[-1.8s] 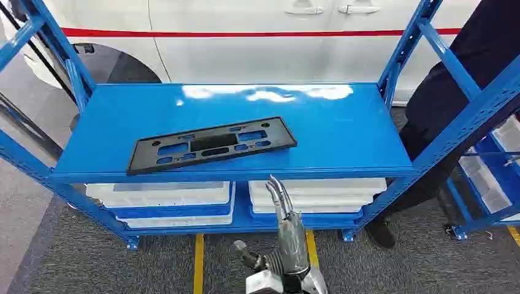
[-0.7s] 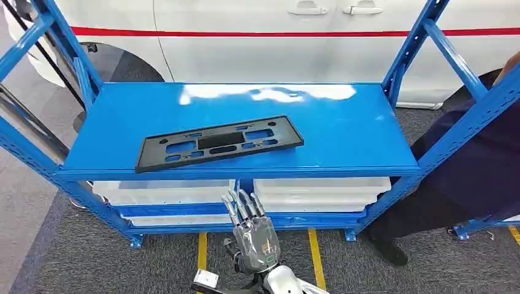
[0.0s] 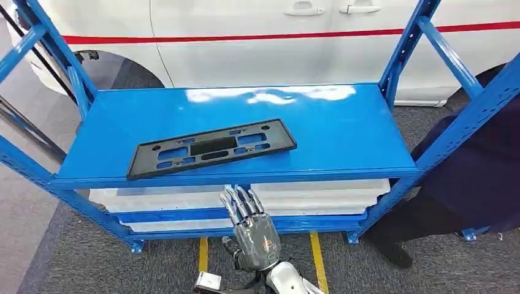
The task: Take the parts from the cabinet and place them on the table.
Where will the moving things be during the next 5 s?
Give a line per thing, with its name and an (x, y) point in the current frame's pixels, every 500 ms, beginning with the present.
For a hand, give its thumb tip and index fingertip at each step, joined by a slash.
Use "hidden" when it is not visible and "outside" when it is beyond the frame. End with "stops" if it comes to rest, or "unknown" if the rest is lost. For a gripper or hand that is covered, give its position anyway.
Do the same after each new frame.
black license plate holder: (213, 149) (221, 149) (210, 156) (223, 166) (219, 186) (216, 205) (213, 209) (213, 208) (214, 206) (219, 205) (222, 197)
right robot hand: (225, 240)/(222, 195) (230, 236)/(229, 190) (234, 232)/(236, 187) (237, 231)/(241, 186) (240, 233)/(243, 187) (243, 235)/(246, 189) (235, 237)/(236, 191) (225, 234)/(218, 189) (224, 226)/(213, 184) (229, 218)/(217, 180) (238, 213)/(229, 184)

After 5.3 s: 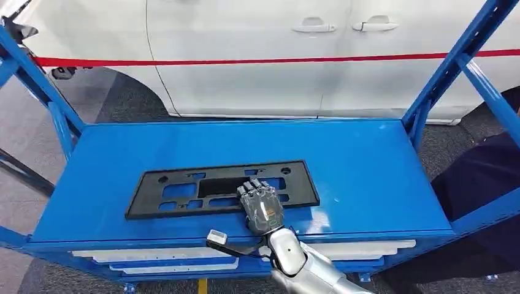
black license plate holder: (223, 190) (224, 190) (230, 189) (201, 164) (247, 146) (336, 147) (339, 154) (318, 169) (346, 161) (357, 154) (356, 154)
right robot hand: (245, 211)/(240, 189) (246, 211)/(241, 189) (251, 211)/(245, 189) (259, 209)/(258, 186) (269, 203)/(277, 187) (274, 201)/(290, 195) (273, 229)/(289, 221) (285, 272)/(302, 261) (281, 249)/(300, 237) (281, 236)/(301, 223) (281, 231)/(302, 221)

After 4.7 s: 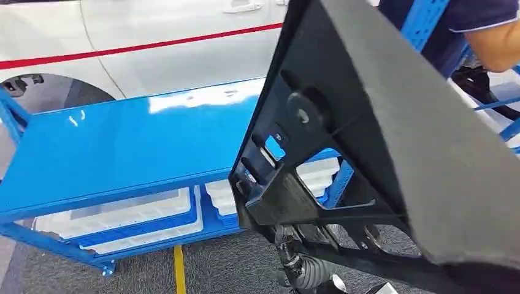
black license plate holder: (357, 154) (355, 154) (352, 154) (349, 154) (345, 151) (340, 152) (336, 153) (332, 156) (329, 163) (329, 169) (339, 163)
right robot hand: (282, 231)/(302, 221) (281, 230)/(302, 220) (282, 229)/(303, 220) (285, 227)/(306, 219) (289, 228)/(310, 220) (290, 228)/(312, 221) (292, 229)/(313, 222) (294, 231)/(315, 223) (298, 236)/(318, 227) (304, 239)/(324, 229) (314, 232)/(332, 223)

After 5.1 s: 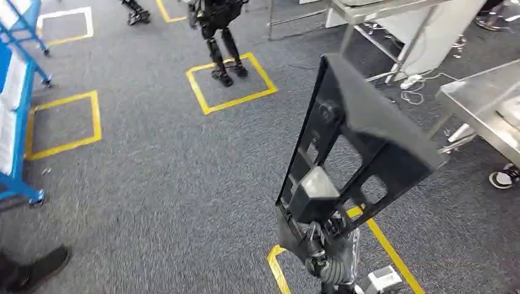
black license plate holder: (341, 158) (345, 159) (344, 159) (321, 164) (306, 170) (297, 175) (295, 176) (299, 175) (292, 178) (281, 184) (277, 190)
right robot hand: (314, 227)/(333, 220) (312, 229)/(332, 222) (306, 230)/(327, 224) (294, 234)/(314, 226) (291, 238)/(309, 230) (289, 239)/(307, 229) (289, 239)/(306, 227) (290, 238)/(307, 226) (290, 239)/(306, 226) (287, 243)/(303, 229) (285, 248)/(301, 233)

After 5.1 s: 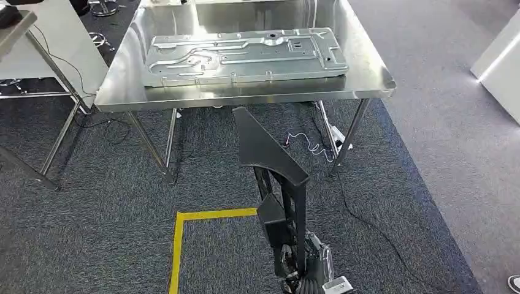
black license plate holder: (276, 191) (270, 193) (248, 203) (250, 166) (258, 147) (260, 131) stops
right robot hand: (285, 249)/(301, 234) (284, 250)/(298, 236) (282, 254)/(291, 236) (277, 190)/(276, 175) (279, 161)/(275, 145) (276, 143)/(270, 125) (273, 142)/(267, 124) (271, 141)/(265, 123) (274, 142)/(268, 124) (276, 143)/(270, 125) (275, 147)/(268, 123)

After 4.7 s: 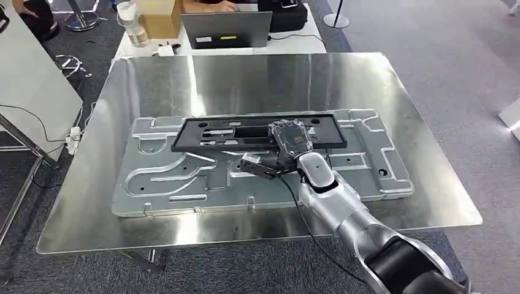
black license plate holder: (259, 133) (259, 133) (259, 133) (257, 123) (253, 105) (248, 89) (242, 72) (236, 58) (236, 45) (254, 37) (291, 36)
right robot hand: (276, 144)/(270, 126) (274, 149)/(266, 120) (271, 155)/(263, 115) (266, 158)/(257, 112) (259, 159)/(249, 111) (252, 184)/(250, 133) (245, 216)/(253, 162) (261, 236)/(277, 190) outside outside outside

